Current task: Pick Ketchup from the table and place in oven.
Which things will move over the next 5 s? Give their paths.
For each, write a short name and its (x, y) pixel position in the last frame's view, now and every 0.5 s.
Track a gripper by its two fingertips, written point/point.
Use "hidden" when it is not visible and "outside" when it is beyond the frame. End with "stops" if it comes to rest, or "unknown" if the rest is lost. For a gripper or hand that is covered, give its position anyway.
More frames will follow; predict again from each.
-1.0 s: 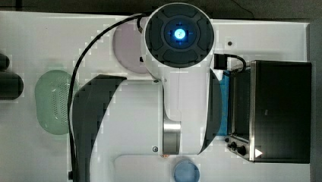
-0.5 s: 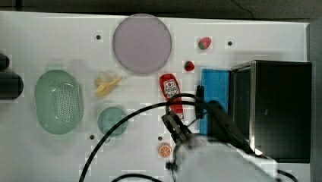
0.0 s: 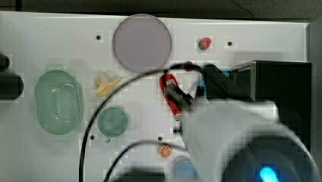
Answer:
red ketchup bottle: (172, 95) (172, 95) (171, 95) (170, 95) (169, 94) (168, 94) (179, 93) (209, 91) (226, 95) (232, 102) (240, 96)
gripper: (206, 121)/(177, 95) (184, 109)/(159, 103) (186, 95)/(163, 97) (188, 91)/(168, 94) (179, 101)/(164, 104) (178, 94)/(164, 97) (190, 94)/(172, 97) (221, 79)/(203, 82) (227, 99)/(214, 102) (239, 101)/(227, 101) (244, 96)/(226, 96)

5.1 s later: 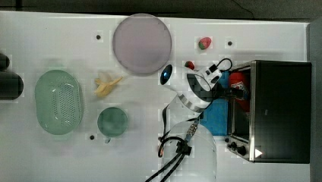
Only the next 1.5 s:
gripper: (241, 97)/(224, 97) (210, 100)/(192, 93) (180, 77)/(156, 59) (193, 98)/(168, 70)

